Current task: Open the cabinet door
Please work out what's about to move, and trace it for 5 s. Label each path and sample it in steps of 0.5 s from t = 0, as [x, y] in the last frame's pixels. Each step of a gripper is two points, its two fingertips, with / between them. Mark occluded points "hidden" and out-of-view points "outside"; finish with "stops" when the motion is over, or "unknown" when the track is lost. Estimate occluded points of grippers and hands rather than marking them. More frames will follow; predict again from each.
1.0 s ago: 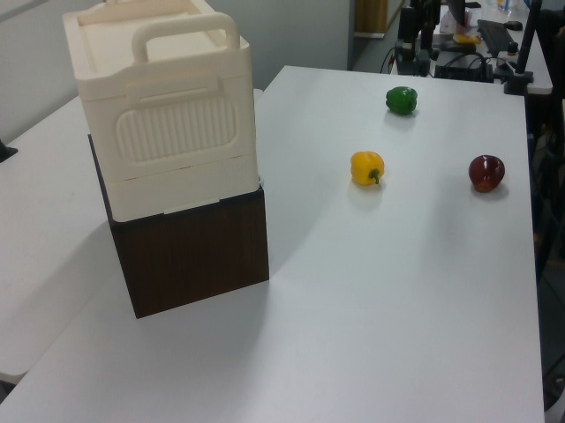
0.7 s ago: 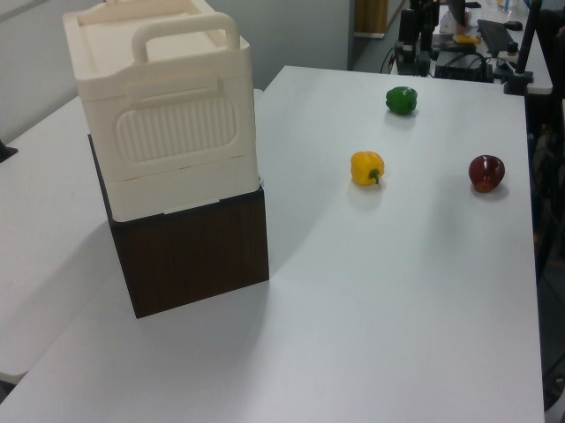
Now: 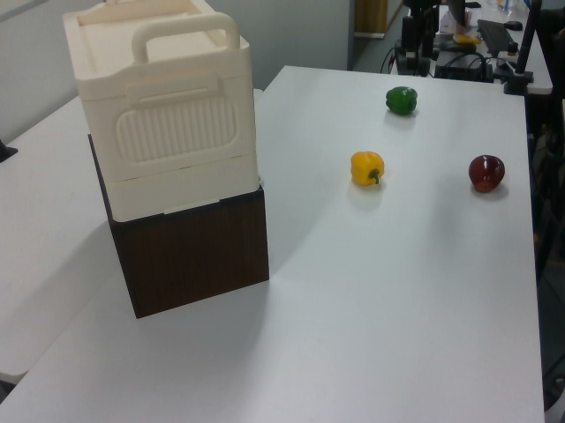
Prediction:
cream plastic cabinet door: hidden hidden hidden hidden hidden hidden hidden hidden [262, 89] [276, 76] [283, 61]
gripper: [430, 57]/[415, 69] [410, 72]/[407, 85] [346, 76]/[348, 88] [296, 79]/[301, 96] [266, 97]/[269, 115] [253, 104]/[255, 119] [251, 119]/[252, 123] [252, 120]/[253, 123] [277, 114]/[279, 117] [344, 88]/[346, 96] [389, 63]/[380, 79]

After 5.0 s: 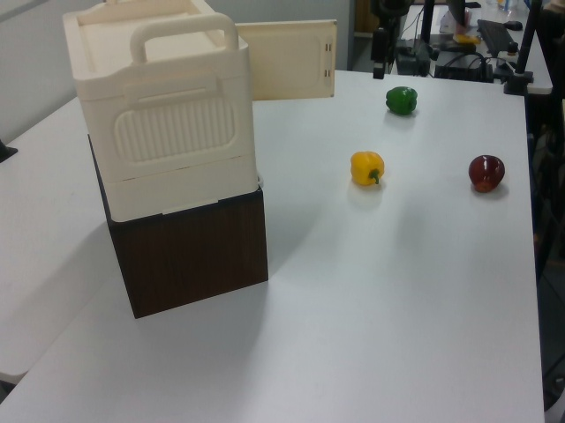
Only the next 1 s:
cream plastic cabinet door: [283, 61] [277, 54] [273, 50]
gripper: [389, 63]/[380, 79] [408, 56]/[394, 72] [411, 59]/[397, 75]

